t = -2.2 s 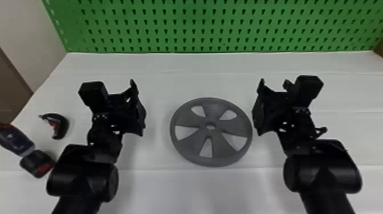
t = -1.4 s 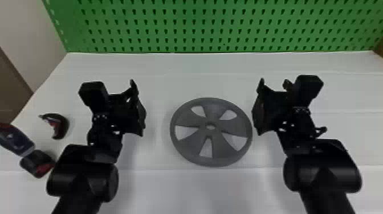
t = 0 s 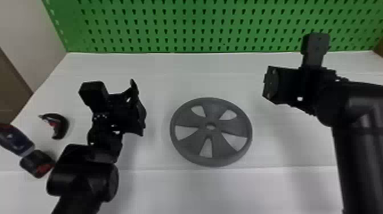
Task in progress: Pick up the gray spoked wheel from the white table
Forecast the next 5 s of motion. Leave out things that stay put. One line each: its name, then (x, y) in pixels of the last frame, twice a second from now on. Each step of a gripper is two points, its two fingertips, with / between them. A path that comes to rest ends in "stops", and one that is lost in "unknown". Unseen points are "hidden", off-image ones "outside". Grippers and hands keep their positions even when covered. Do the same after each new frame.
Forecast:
robot's right gripper: (267, 77)/(288, 78) (263, 90)/(284, 92) (256, 106)/(276, 108) (255, 112)/(274, 113) (262, 117)/(281, 118) (264, 121)/(283, 122) (264, 121)/(283, 122) (255, 124)/(273, 125) (245, 126)/(263, 125) (240, 129)/(258, 126) (238, 129)/(255, 125)

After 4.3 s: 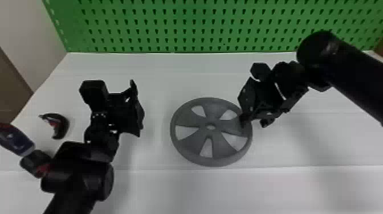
robot's right gripper: (242, 128)/(260, 127) (238, 129)/(256, 125) (237, 129)/(255, 125) (242, 127)/(260, 123) (242, 123)/(263, 122) (240, 122)/(260, 125) (244, 123)/(265, 128) (244, 127)/(264, 132) (241, 131)/(261, 138) (241, 137)/(261, 142) (242, 137)/(263, 142)

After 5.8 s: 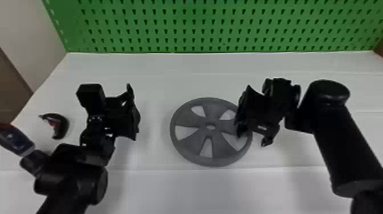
gray spoked wheel: (211, 131) (211, 131) (211, 131) (211, 131) (211, 131) (211, 131) (209, 131) (206, 134) (206, 132) (210, 122) (212, 108)
robot's right gripper: (241, 138)/(261, 144) (240, 138)/(261, 143) (241, 137)/(261, 143) (240, 138)/(260, 144) (239, 140)/(258, 145) (238, 141)/(258, 147) (242, 145)/(250, 147) (244, 145)/(247, 145) (245, 144)/(248, 145) (250, 131)/(253, 132) (252, 121)/(255, 122)

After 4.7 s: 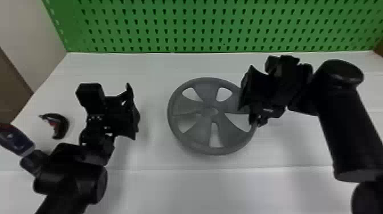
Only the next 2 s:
gray spoked wheel: (212, 115) (212, 103) (211, 90) (213, 77) (222, 65)
robot's right gripper: (253, 125)/(256, 126) (252, 121)/(255, 122) (251, 112)/(254, 112) (249, 91)/(251, 92) (256, 73)/(259, 74)

